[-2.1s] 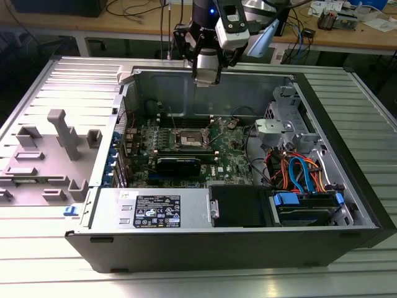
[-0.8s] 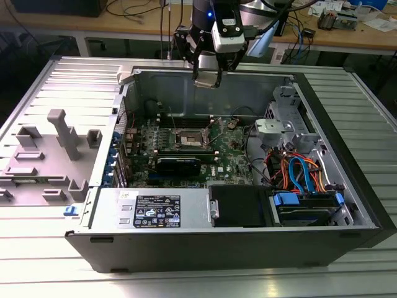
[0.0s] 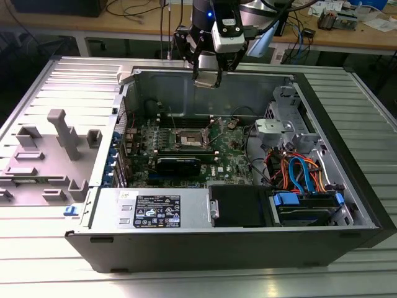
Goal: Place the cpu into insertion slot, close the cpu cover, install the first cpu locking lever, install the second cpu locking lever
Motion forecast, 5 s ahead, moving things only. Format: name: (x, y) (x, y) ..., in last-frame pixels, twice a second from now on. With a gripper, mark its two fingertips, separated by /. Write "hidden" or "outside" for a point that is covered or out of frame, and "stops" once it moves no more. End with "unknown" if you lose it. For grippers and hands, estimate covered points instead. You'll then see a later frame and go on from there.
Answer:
square silver CPU: (207, 79) (207, 80) (207, 80) (207, 82) (207, 83) (207, 85) stops
gripper: (217, 83)/(197, 78) (217, 83)/(197, 78) (217, 83)/(198, 78) (217, 85)/(198, 79) (218, 88)/(199, 81) (217, 90)/(200, 82) (217, 91)/(201, 83) stops

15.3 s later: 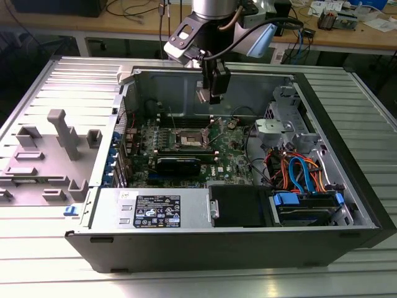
square silver CPU: (208, 95) (207, 96) (207, 97) (207, 97) (207, 97) (207, 97) (206, 98) (206, 99) (203, 101) stops
gripper: (214, 103)/(208, 90) (213, 104)/(208, 91) (212, 104)/(208, 92) (212, 105)/(208, 92) (212, 105)/(208, 92) (212, 105)/(208, 92) (212, 105)/(208, 92) (211, 107)/(208, 94) (208, 109)/(205, 96) stops

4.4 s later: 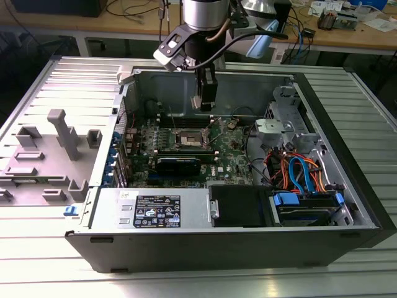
square silver CPU: (201, 102) (201, 102) (201, 102) (201, 103) (201, 105) (200, 107) (200, 108) (200, 109) (200, 109) stops
gripper: (205, 110)/(202, 97) (205, 110)/(202, 97) (205, 110)/(202, 97) (205, 110)/(202, 97) (205, 111)/(202, 99) (205, 115)/(202, 102) (204, 117)/(202, 104) stops

